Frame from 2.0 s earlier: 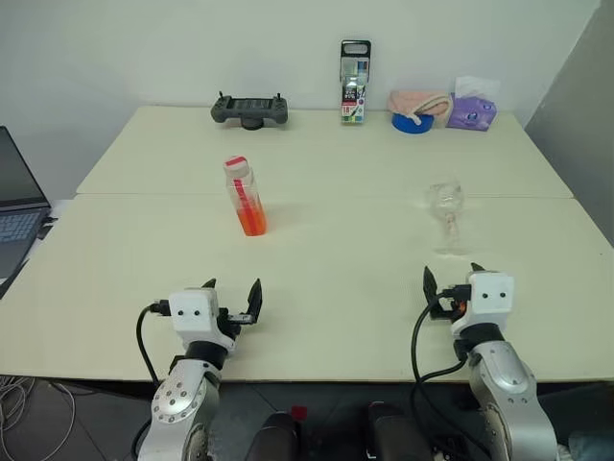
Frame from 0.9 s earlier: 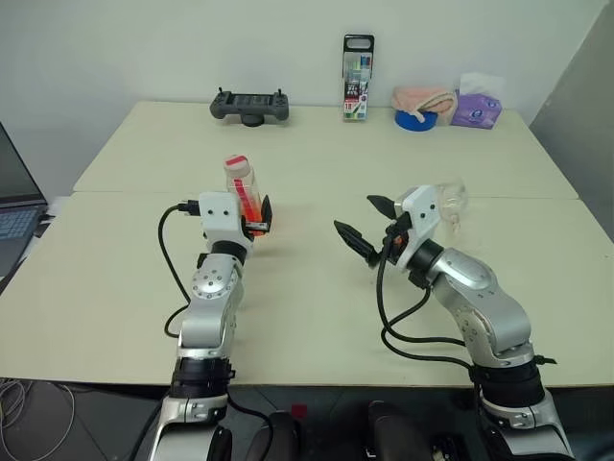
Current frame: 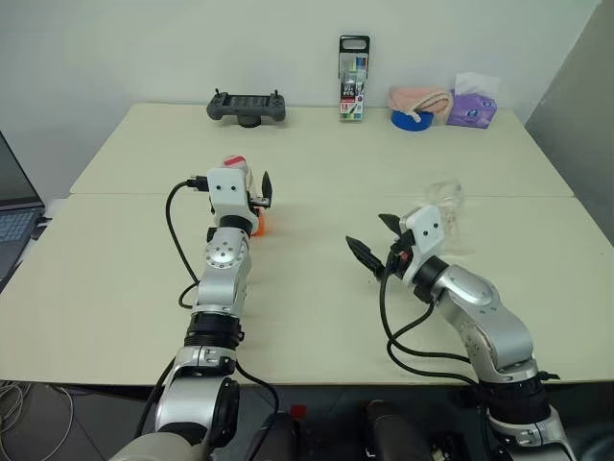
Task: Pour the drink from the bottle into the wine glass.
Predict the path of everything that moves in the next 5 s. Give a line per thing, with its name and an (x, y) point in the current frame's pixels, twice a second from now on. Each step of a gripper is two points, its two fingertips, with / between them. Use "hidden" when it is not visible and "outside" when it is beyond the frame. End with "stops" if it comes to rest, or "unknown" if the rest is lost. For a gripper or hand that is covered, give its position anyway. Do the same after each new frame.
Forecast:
clear bottle of orange drink: (246, 199) (285, 219) (342, 253) (342, 254) (343, 257) (351, 272) (359, 284) (353, 255) (347, 254) (353, 245) (355, 243)
bottle cap with red stripe: (236, 165) (281, 185) (344, 218) (344, 219) (345, 223) (355, 239) (367, 254) (358, 226) (353, 228) (359, 216) (362, 215)
left gripper: (225, 173)/(266, 170) (277, 189)/(300, 199) (342, 217)/(363, 246) (342, 219)/(364, 247) (343, 221)/(366, 250) (354, 236)/(375, 268) (368, 249)/(386, 288) (354, 226)/(377, 256) (351, 227)/(372, 257) (356, 213)/(375, 245) (357, 212)/(377, 244)
right gripper: (345, 236)/(378, 214) (334, 236)/(365, 210) (314, 232)/(343, 201) (324, 226)/(349, 202) (328, 228)/(346, 208) (341, 248)/(349, 224) (354, 266)/(353, 233) (323, 222)/(351, 186) (338, 213)/(377, 194) (332, 227)/(374, 208) (338, 221)/(376, 206)

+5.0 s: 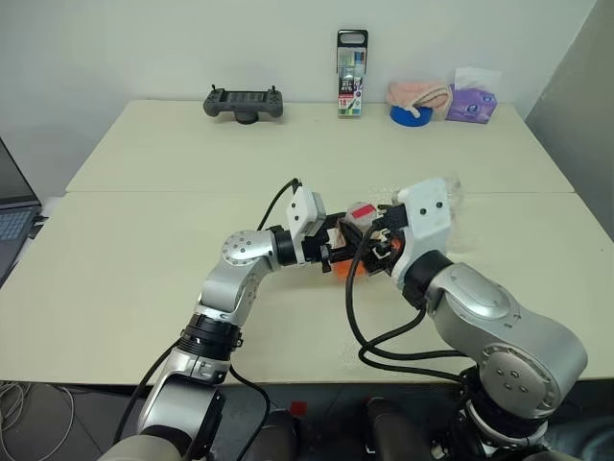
clear bottle of orange drink: (355, 243) (354, 241) (344, 248) (346, 248) (345, 246) (345, 245) (346, 244) (346, 243) (358, 287) (354, 285) (359, 241)
bottle cap with red stripe: (362, 215) (361, 212) (351, 219) (352, 219) (350, 217) (351, 214) (353, 214) (353, 214) (364, 256) (362, 255) (359, 209)
left gripper: (357, 212)/(377, 244) (356, 210)/(376, 242) (345, 217)/(366, 247) (347, 216)/(368, 246) (346, 214)/(368, 244) (346, 212)/(367, 242) (347, 212)/(368, 242) (347, 212)/(368, 242) (366, 254)/(383, 292) (365, 253)/(380, 289) (358, 208)/(383, 235)
right gripper: (339, 221)/(376, 206) (342, 220)/(372, 207) (327, 219)/(372, 199) (337, 218)/(363, 206) (346, 211)/(367, 206) (335, 216)/(362, 202) (335, 222)/(366, 206) (336, 221)/(366, 206) (353, 275)/(362, 240) (374, 280)/(357, 234) (343, 242)/(349, 193)

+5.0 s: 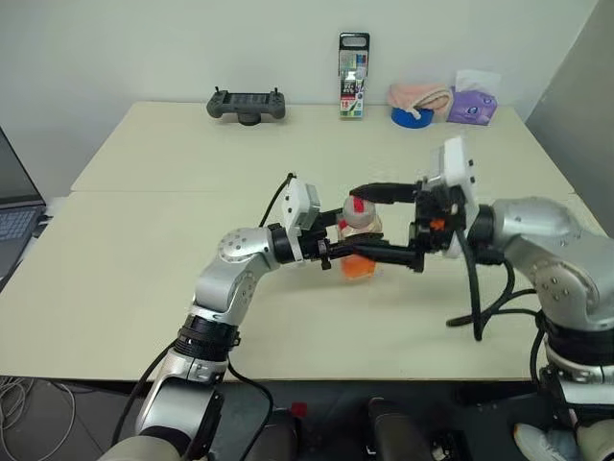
clear bottle of orange drink: (359, 241) (356, 241) (354, 240) (359, 247) (365, 257) (358, 257) (351, 248) (348, 230) (349, 227) stops
bottle cap with red stripe: (359, 209) (357, 210) (356, 210) (366, 215) (375, 227) (367, 224) (358, 215) (354, 197) (355, 195) (353, 193) (351, 191)
left gripper: (358, 208)/(383, 235) (356, 209)/(380, 236) (355, 210)/(378, 237) (361, 216)/(382, 245) (373, 226)/(392, 258) (365, 225)/(386, 254) (355, 215)/(378, 242) (349, 197)/(374, 221) (348, 196)/(372, 220) stops
right gripper: (343, 242)/(349, 193) (337, 233)/(357, 197) (337, 219)/(363, 199) (348, 225)/(371, 203) (367, 244)/(364, 213) (371, 247)/(364, 207) (366, 232)/(367, 183) (356, 199)/(387, 160) (343, 194)/(386, 170) (340, 191)/(376, 172) (337, 189)/(366, 175)

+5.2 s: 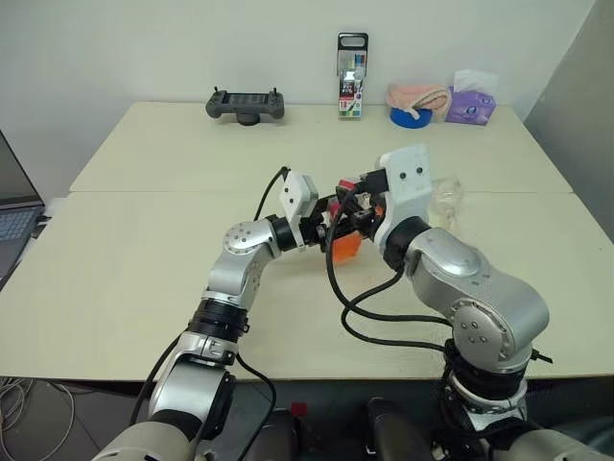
clear bottle of orange drink: (347, 224) (358, 224) (362, 230) (358, 229) (349, 216) (321, 199) (232, 174) (212, 188) (212, 197) (211, 203) (209, 203)
bottle cap with red stripe: (350, 190) (366, 189) (390, 181) (482, 195) (505, 242) (494, 274) (495, 274) (496, 275) (495, 274) (493, 272) (491, 270)
left gripper: (346, 193)/(370, 217) (357, 193)/(383, 218) (362, 199)/(389, 224) (357, 200)/(383, 222) (345, 189)/(374, 207) (311, 174)/(343, 185) (213, 149)/(246, 150) (194, 161)/(224, 162) (191, 176)/(227, 178) (192, 207)/(232, 212) (247, 241)/(281, 260)
right gripper: (336, 188)/(362, 176) (352, 192)/(365, 172) (378, 189)/(386, 162) (469, 197)/(490, 185) (491, 229)/(525, 223) (446, 247)/(484, 233) (303, 230)/(331, 195) (264, 211)/(296, 181) (278, 211)/(311, 181) (329, 195)/(364, 172) (407, 188)/(444, 175)

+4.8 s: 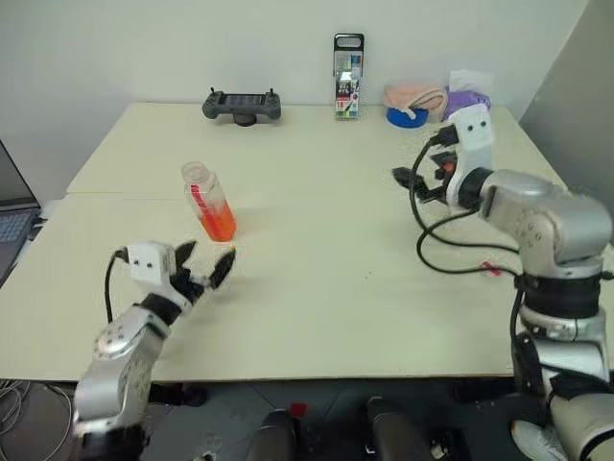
clear wine glass: (444, 211) (444, 211) (406, 198) (358, 182) (341, 180) (343, 204) (342, 207) (347, 210) (351, 211) stops
left gripper: (197, 240)/(235, 249) (323, 243)/(349, 278) (310, 245)/(337, 276) (296, 244)/(324, 273) (259, 243)/(289, 265) (266, 240)/(296, 262) (266, 238)/(296, 259) (244, 239)/(276, 256) (217, 239)/(253, 252) (187, 211)/(230, 219) (192, 178)/(234, 180)
right gripper: (392, 171)/(430, 157) (429, 213)/(464, 204) (400, 210)/(425, 205) (354, 200)/(367, 195) (336, 204)/(346, 201) (338, 222)/(349, 219) (336, 226)/(349, 222) (352, 249)/(373, 232) (374, 268)/(396, 238) (373, 210)/(389, 161) (365, 201)/(380, 149)

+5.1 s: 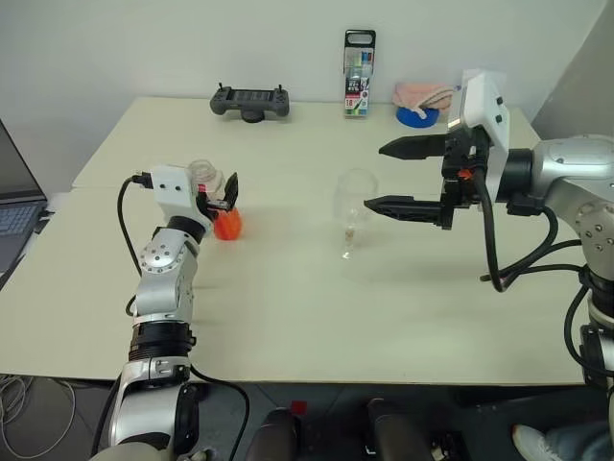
clear bottle of orange drink: (216, 201) (227, 198) (261, 176) (301, 154) (314, 149) (311, 141) (310, 136) (310, 132) stops
left gripper: (195, 171)/(236, 172) (214, 167)/(246, 170) (269, 144)/(292, 161) (332, 125)/(341, 157) (352, 125)/(355, 160) (350, 119)/(350, 157) (350, 120)/(345, 155) stops
right gripper: (364, 203)/(379, 151) (373, 209)/(397, 163) (374, 237)/(406, 200) (369, 259)/(405, 229) (369, 256)/(406, 227) (369, 257)/(405, 228) (368, 257)/(404, 229) (368, 258)/(402, 229) (367, 257)/(401, 228) (365, 254)/(399, 225) (364, 252)/(398, 223)

